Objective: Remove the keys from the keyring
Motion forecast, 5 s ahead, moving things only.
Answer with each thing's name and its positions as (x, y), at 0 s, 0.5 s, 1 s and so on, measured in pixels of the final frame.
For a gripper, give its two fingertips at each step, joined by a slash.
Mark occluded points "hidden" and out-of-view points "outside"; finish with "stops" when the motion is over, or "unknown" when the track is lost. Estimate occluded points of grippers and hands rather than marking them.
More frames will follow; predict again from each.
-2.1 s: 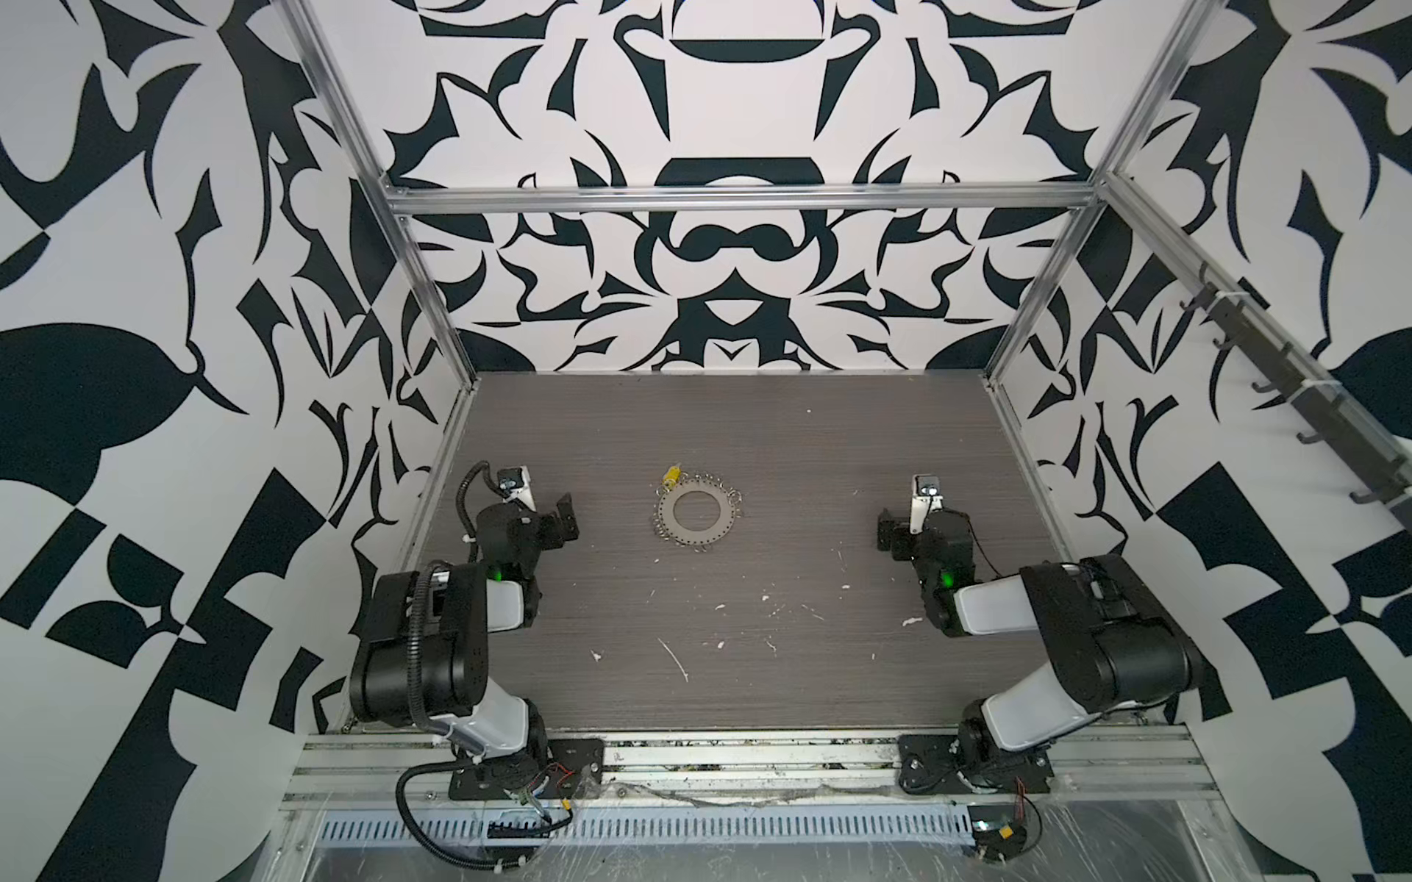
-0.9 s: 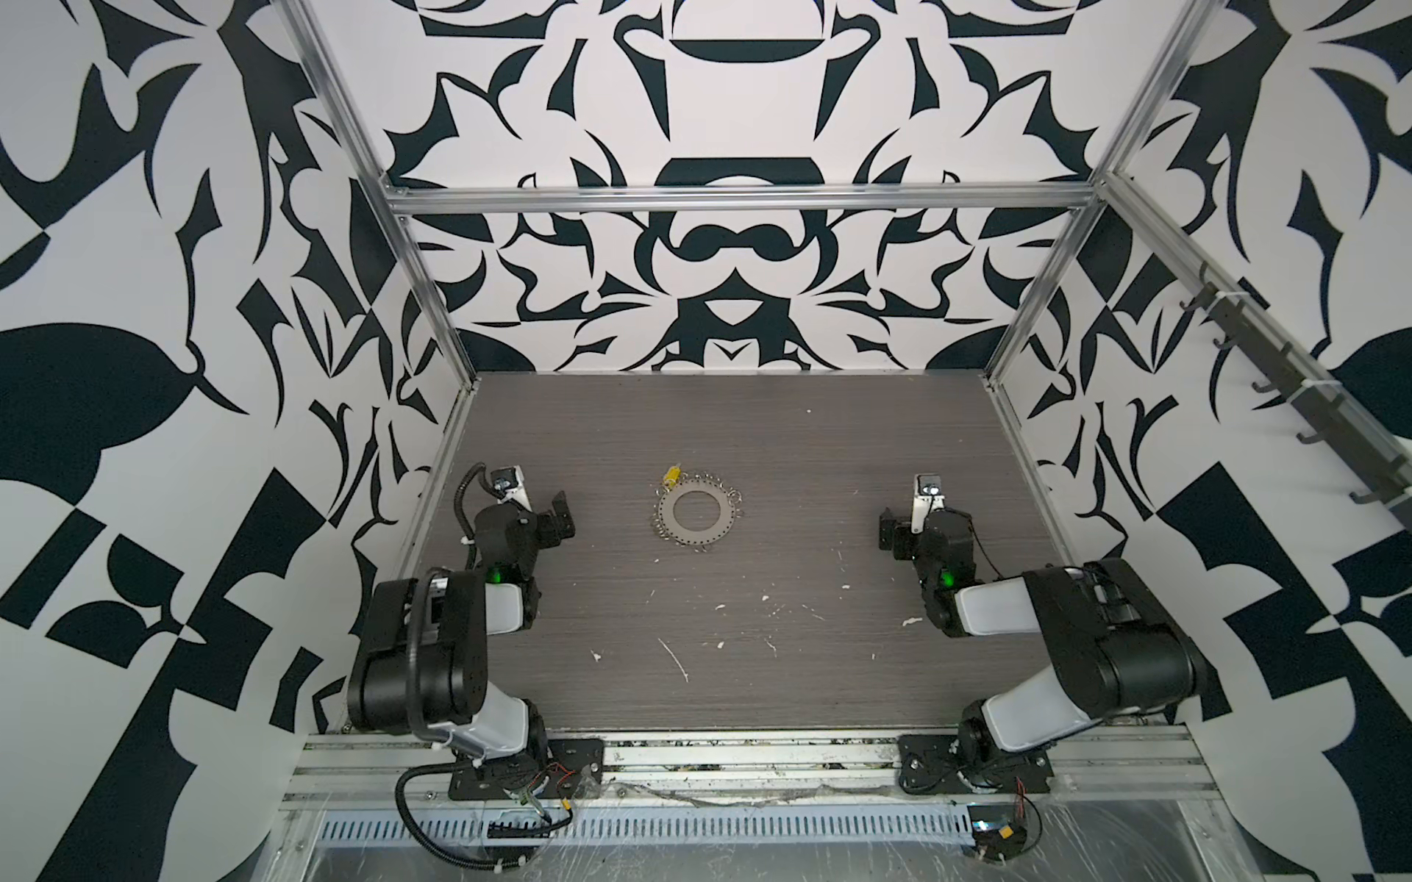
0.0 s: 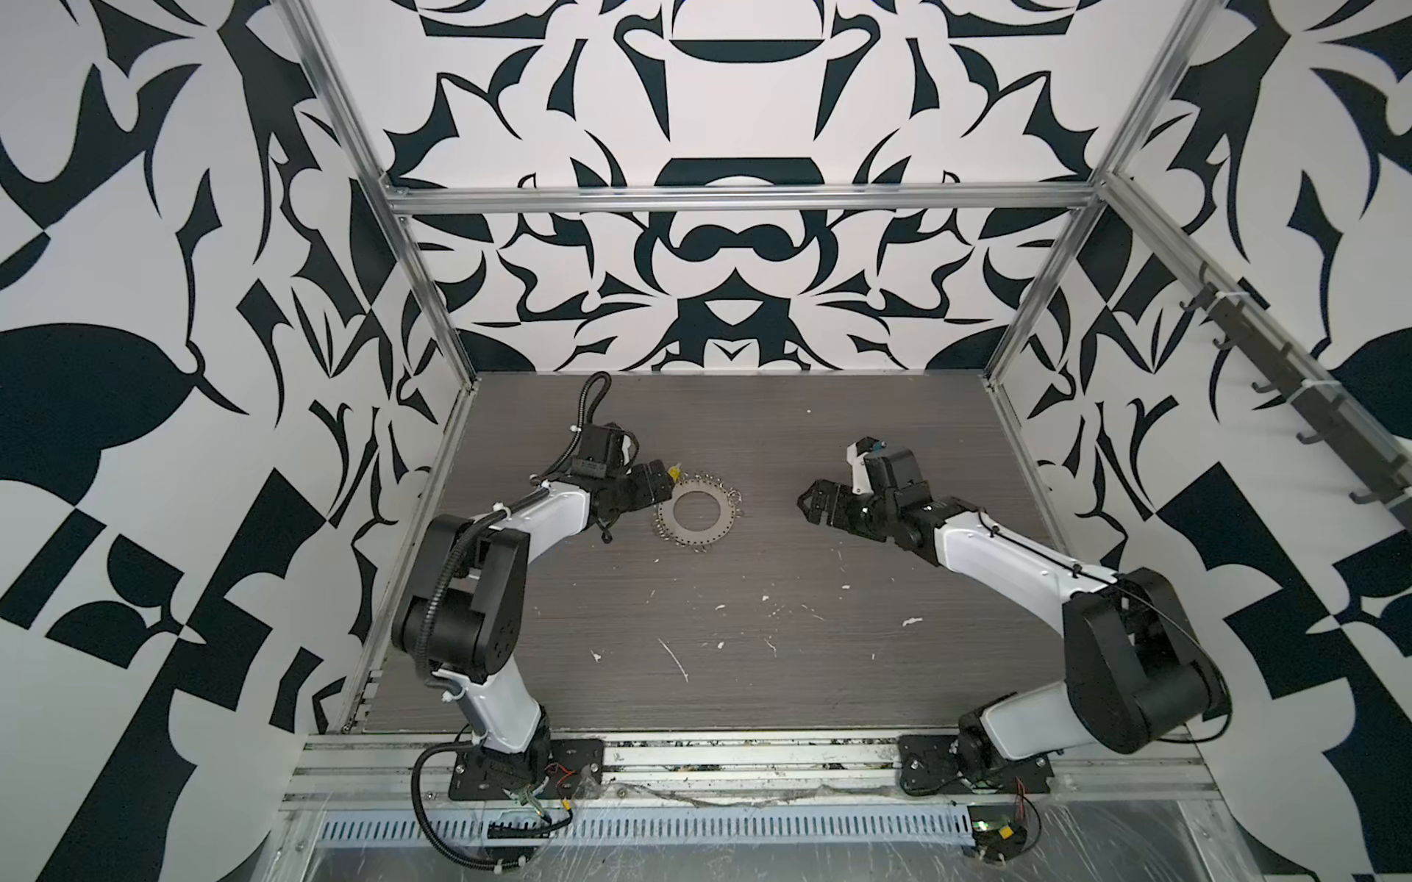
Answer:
round metal plate with keyrings: (695, 509) (695, 509) (731, 513) (752, 516) (752, 516) (752, 516) (752, 516) (752, 516) (748, 516) (738, 516) (728, 516)
yellow-headed key: (671, 476) (675, 472) (696, 488) (706, 498) (704, 498) (704, 498) (704, 498) (704, 498) hidden hidden hidden
robot's left gripper: (631, 497)/(672, 482) (649, 505)/(686, 487) (690, 525)/(724, 508) (681, 518)/(714, 502) (655, 498)/(686, 478) (638, 500)/(665, 480) (612, 515)/(637, 493) (611, 516)/(637, 494) (611, 517)/(636, 495) (609, 503)/(633, 487) (631, 470)/(652, 471)
robot's right gripper: (801, 501)/(846, 514) (802, 499)/(847, 512) (802, 496)/(848, 508) (797, 486)/(843, 492) (764, 505)/(807, 514) (724, 488)/(756, 484) (703, 488)/(715, 483) (698, 498)/(708, 492) (697, 501)/(702, 498) (706, 495)/(706, 495) (716, 478)/(717, 477)

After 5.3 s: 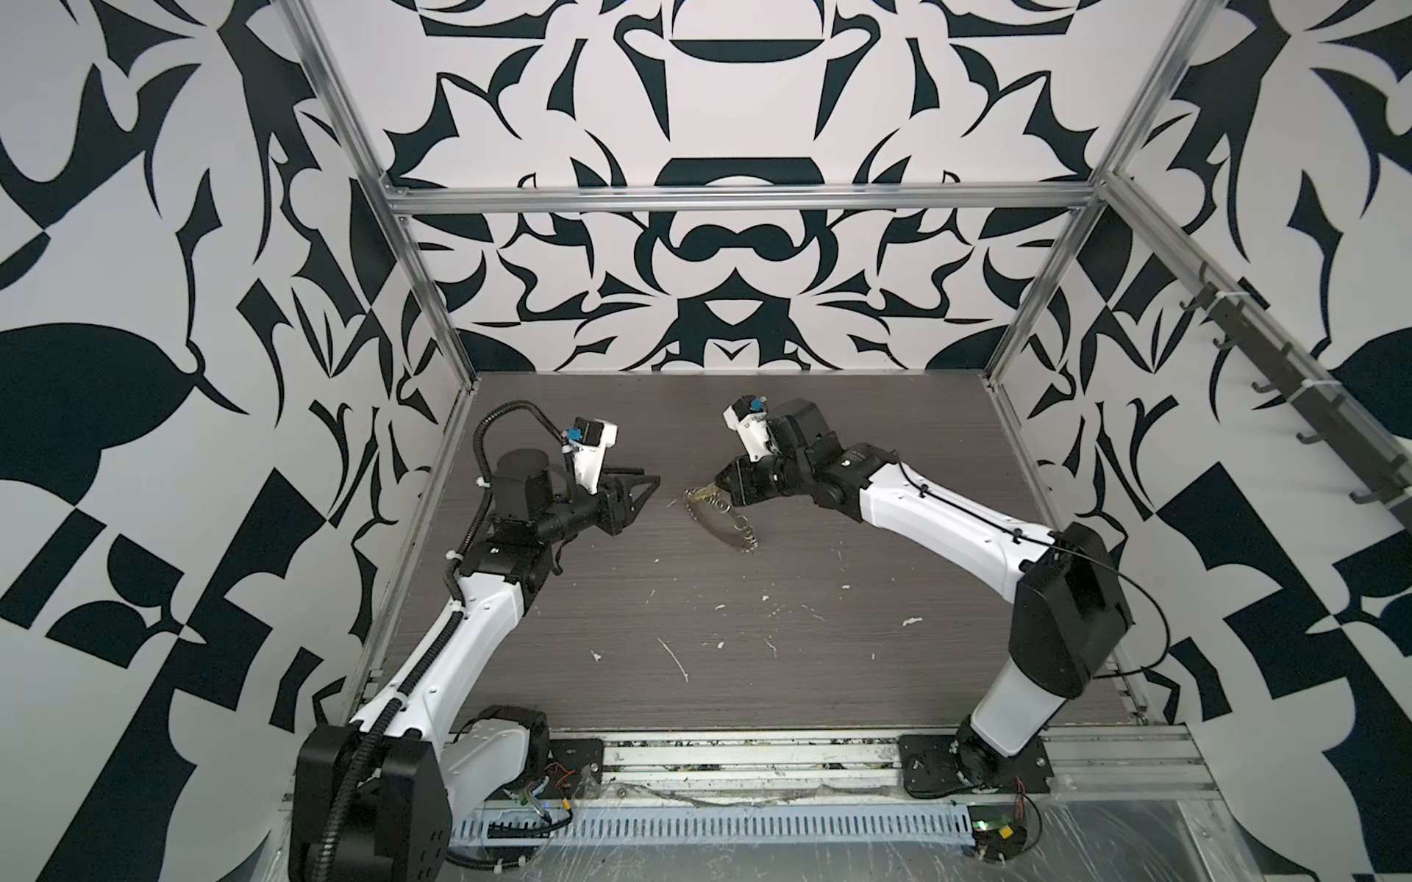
round metal plate with keyrings: (721, 516) (716, 506) (721, 496) (735, 488) (737, 497) (740, 501) (742, 502) (744, 495) (744, 499) (744, 522) (742, 546)
yellow-headed key: (717, 494) (718, 479) (724, 468) (728, 464) (729, 462) (732, 461) (733, 461) (734, 461) (735, 461) hidden hidden
robot's left gripper: (643, 472)/(658, 480) (668, 482)/(674, 488) (696, 488)/(701, 496) (710, 496)/(717, 509) (713, 482)/(716, 486) (721, 467)/(723, 470) (728, 466)/(731, 469) (739, 467)/(741, 469) (737, 467)/(737, 467) (734, 490)/(734, 491) (727, 524)/(727, 525)
robot's right gripper: (718, 480)/(718, 480) (719, 468)/(720, 468) (730, 451)/(731, 451) (739, 447)/(740, 447) (741, 450)/(742, 450) (741, 450)/(742, 450) (740, 451)/(740, 451) (740, 451)/(740, 451) (754, 450)/(754, 450) (764, 470)/(780, 472) (785, 504)/(801, 487)

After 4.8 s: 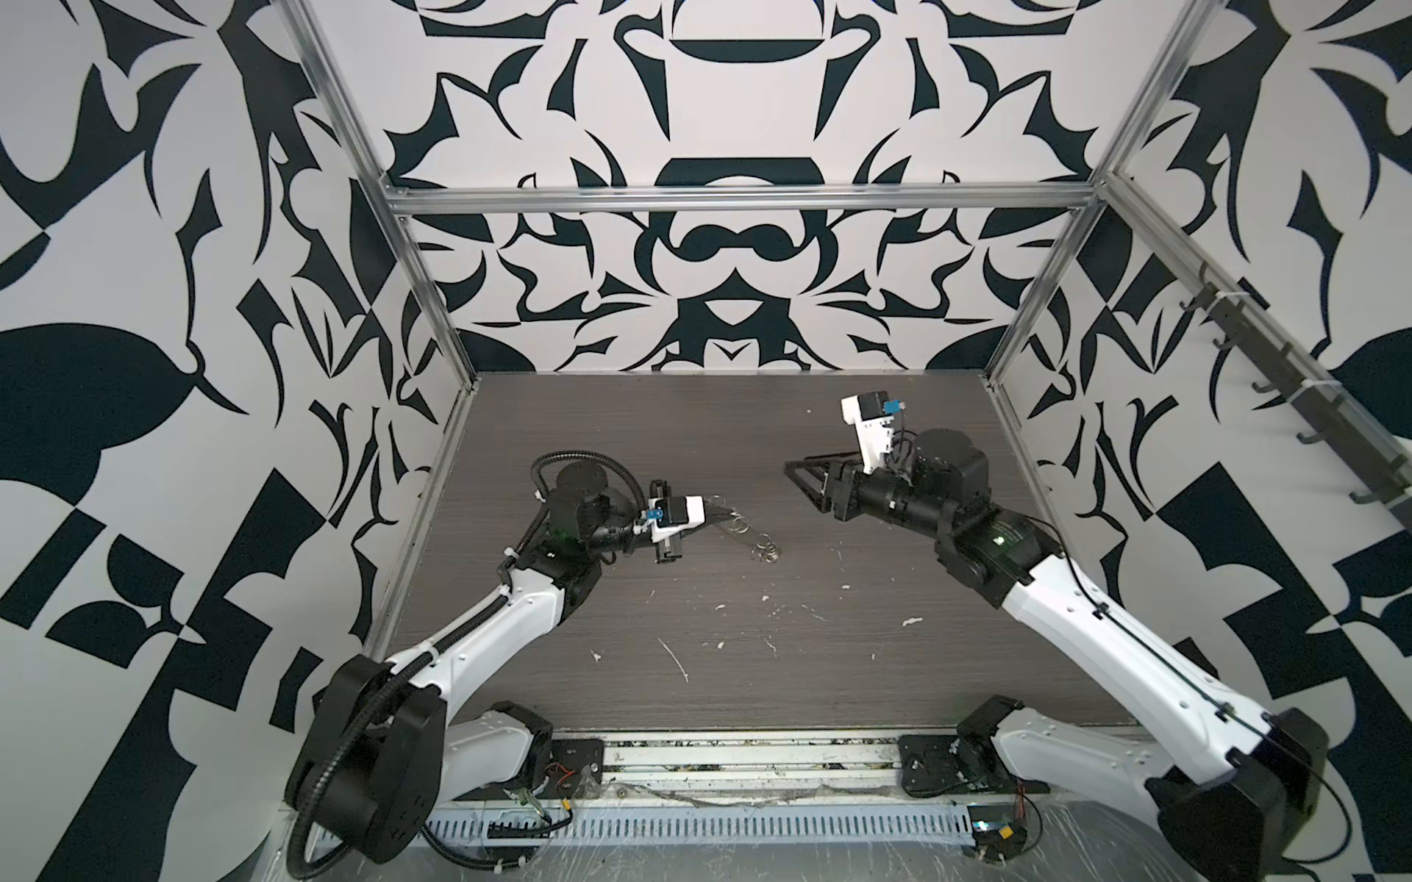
round metal plate with keyrings: (744, 536) (739, 562) (744, 562) (737, 560) (735, 569) (734, 572) (731, 562) (727, 546) (719, 535) stops
robot's left gripper: (732, 514)/(732, 515) (723, 539)/(723, 540) (727, 537)/(727, 538) (727, 533)/(727, 534) (725, 540)/(725, 541) (725, 540)/(725, 541) (724, 535)/(724, 542) (696, 500)/(697, 513) (701, 477)/(702, 485) (714, 479)/(714, 487) (714, 484)/(715, 493)
robot's right gripper: (786, 467)/(804, 462) (762, 544)/(774, 512) (746, 536)/(752, 513) (748, 521)/(751, 503) (733, 534)/(734, 521) (730, 544)/(731, 528) (728, 539)/(728, 538) (732, 523)/(732, 522) (727, 496)/(728, 495) stops

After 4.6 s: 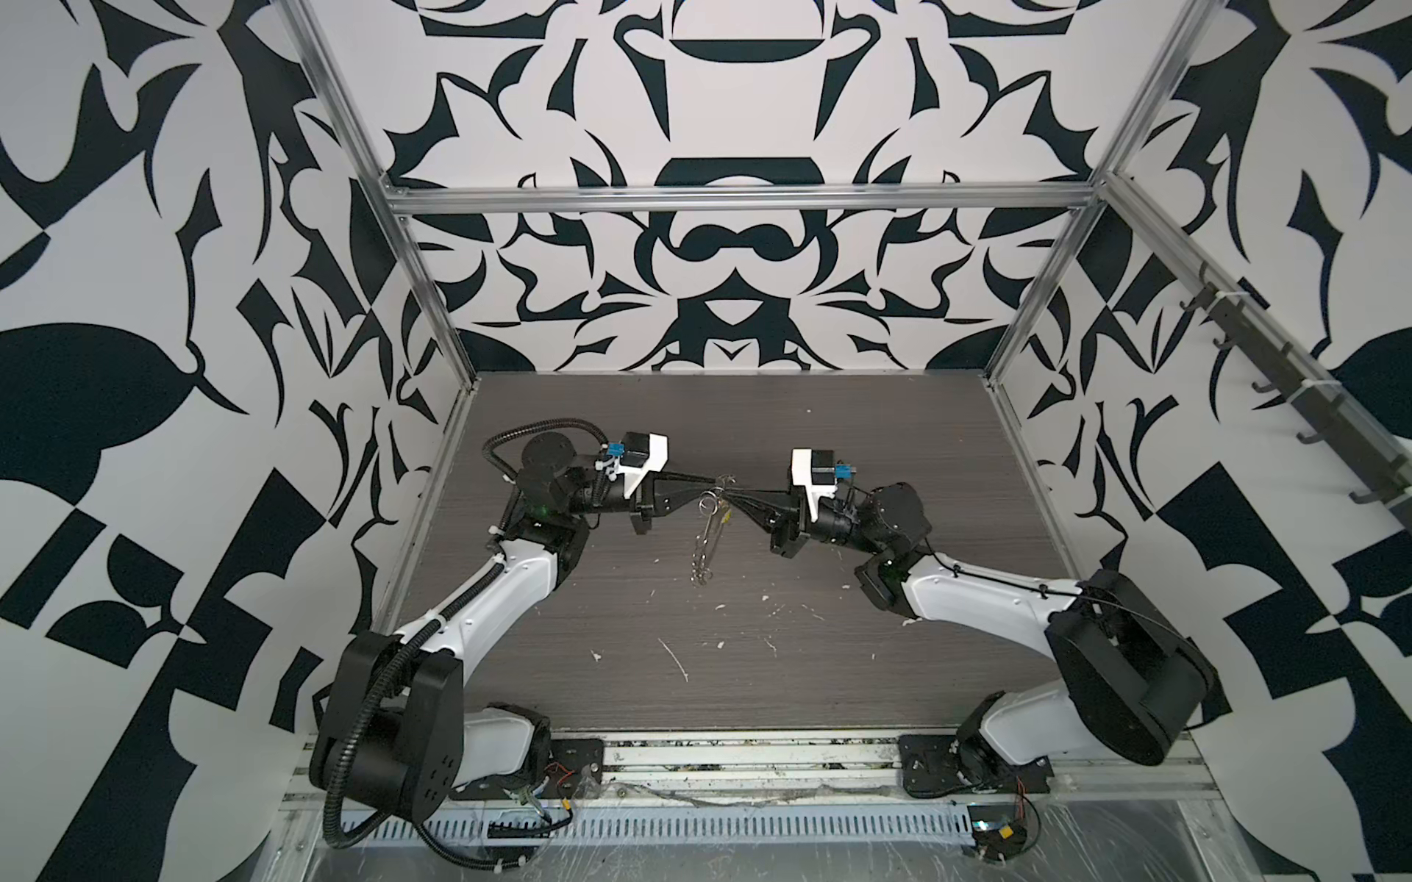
round metal plate with keyrings: (713, 531) (710, 527) (715, 523) (720, 519) (721, 523) (713, 542) (705, 561) (693, 549) stops
yellow-headed key: (726, 514) (721, 512) hidden hidden hidden hidden (724, 547) (675, 505) (674, 503) (673, 503) hidden
robot's left gripper: (715, 480)/(715, 488) (714, 485)/(715, 495) (714, 477)/(716, 489) (717, 480)/(717, 487) (717, 483)/(717, 484) (718, 484)/(718, 485) (715, 500)/(715, 501) (687, 507)/(696, 531) (631, 499)/(660, 503) (589, 508)/(616, 496) (582, 509)/(607, 494)
robot's right gripper: (725, 492)/(726, 491) (726, 488)/(726, 487) (731, 484)/(731, 483) (730, 485)/(731, 485) (729, 484)/(729, 483) (730, 490)/(731, 483) (735, 495)/(740, 476) (749, 489)/(759, 473) (725, 473)/(743, 468) (659, 487)/(684, 479) (660, 512)/(682, 498)

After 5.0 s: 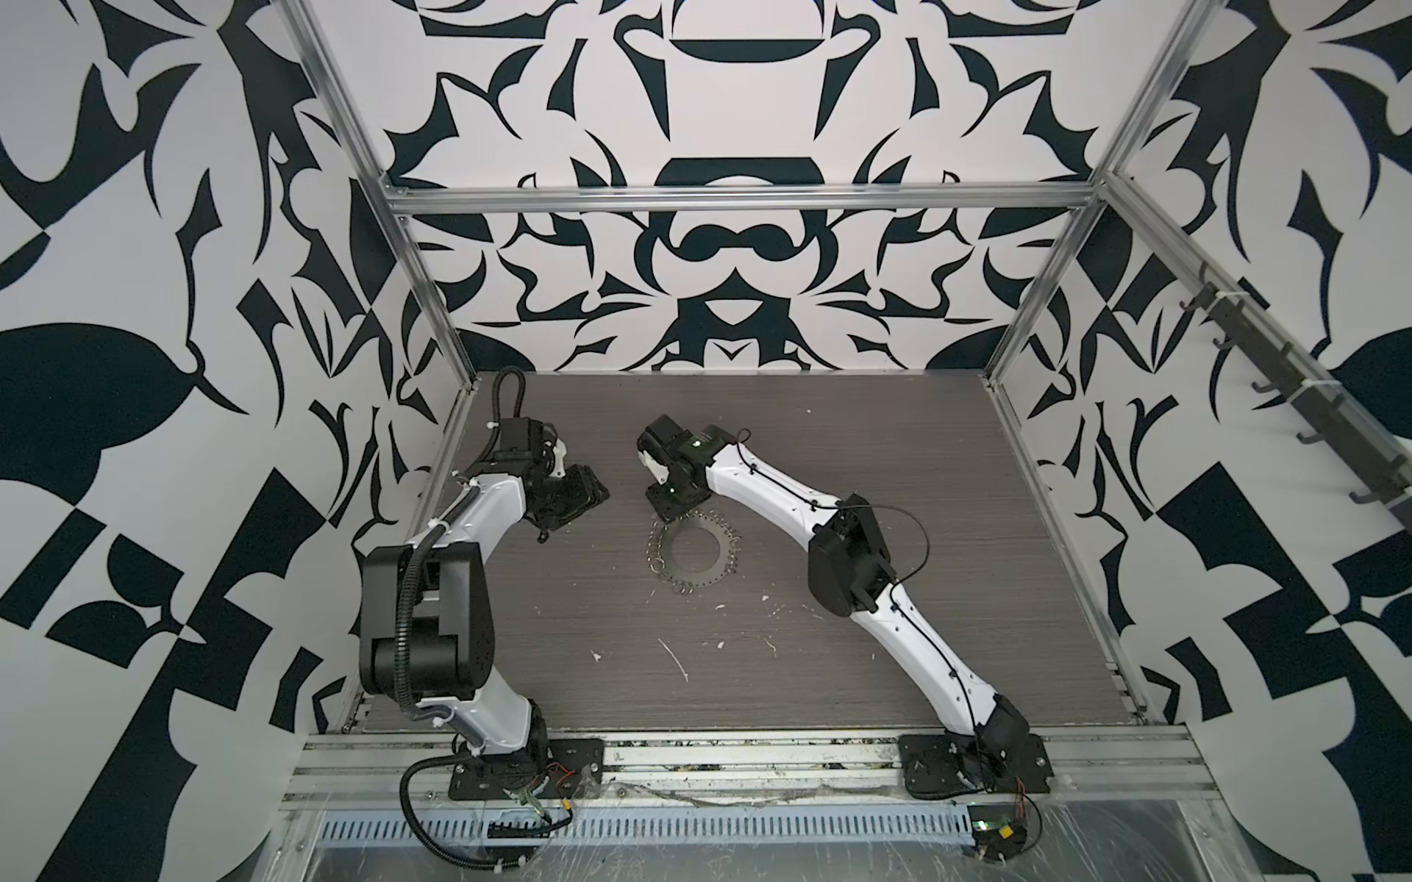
round metal plate with keyrings: (693, 547) (699, 561) (706, 577) (708, 584) (708, 584) (708, 584) (708, 584) (707, 586) (706, 587) (714, 589) (719, 591)
robot's right gripper: (660, 512)/(682, 498) (664, 520)/(680, 507) (667, 562)/(682, 544) (664, 538)/(678, 525) (657, 546)/(666, 537) (666, 542)/(667, 542) (662, 548)/(670, 540) (671, 549)/(680, 539) (674, 547)/(675, 546) (686, 548)/(687, 547) (681, 543)/(691, 532)

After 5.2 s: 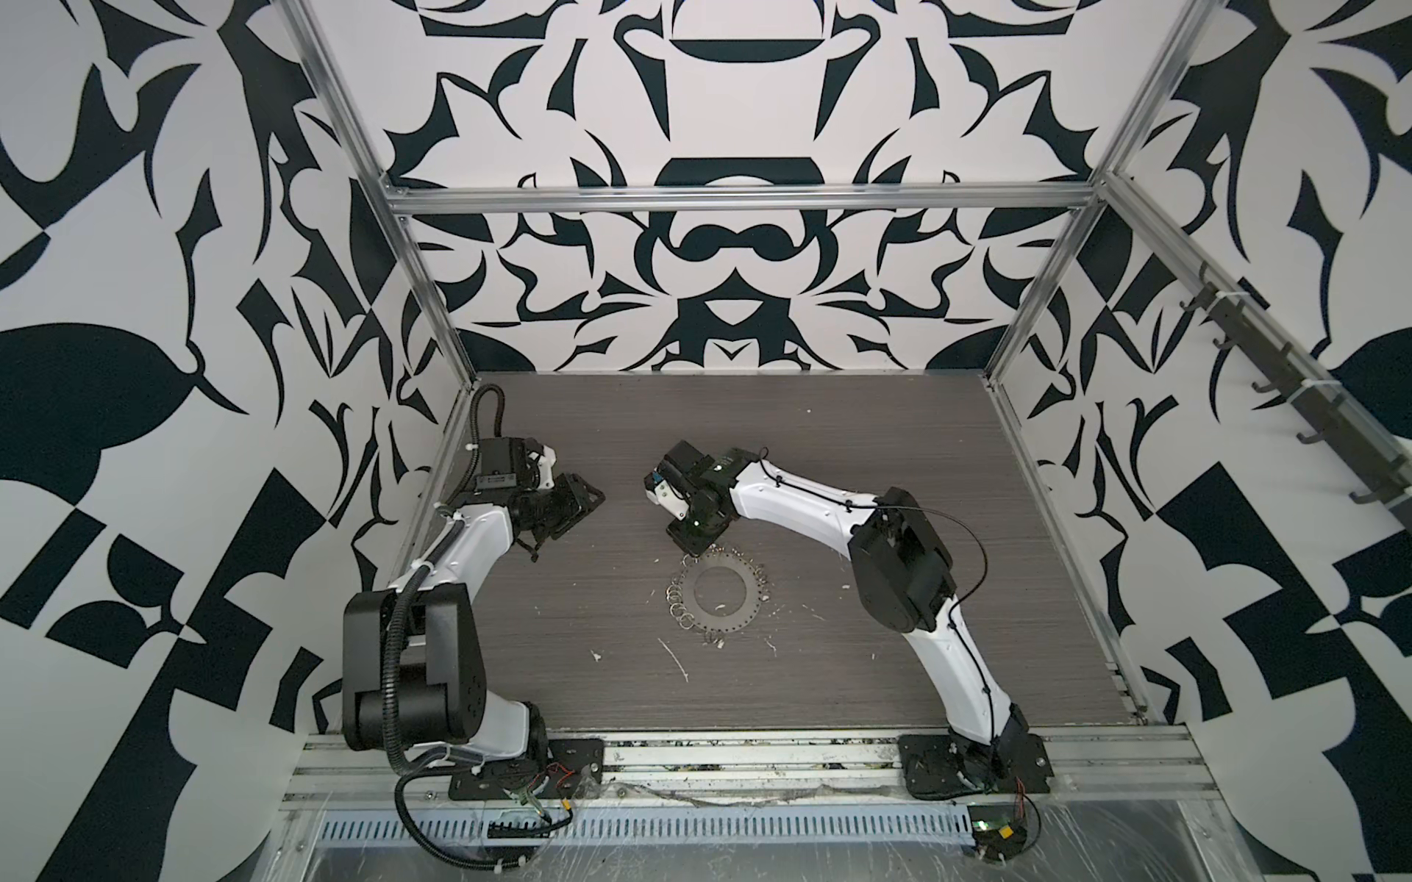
round metal plate with keyrings: (719, 591) (719, 593) (721, 593) (726, 592) (724, 584) (697, 542) (699, 542) (697, 542) (681, 529) (689, 542) (702, 558)
yellow-headed key: (704, 549) hidden hidden hidden hidden (699, 503) hidden hidden hidden hidden hidden
robot's left gripper: (585, 511)/(603, 497) (585, 513)/(603, 499) (585, 517)/(604, 503) (585, 518)/(603, 504) (630, 504)/(648, 498) (678, 502)/(699, 506) (687, 512)/(708, 524) (699, 518)/(701, 519) (699, 506)/(700, 507) (691, 523)/(691, 525) (708, 562)/(708, 564)
robot's right gripper: (683, 548)/(694, 537) (683, 554)/(695, 541) (679, 562)/(691, 547) (687, 550)/(688, 550) (700, 529)/(701, 529) (700, 510)/(700, 509) (700, 500)/(701, 500) (700, 493)/(701, 492) (719, 505)/(729, 495) (753, 512)/(765, 495) (755, 561)/(768, 533)

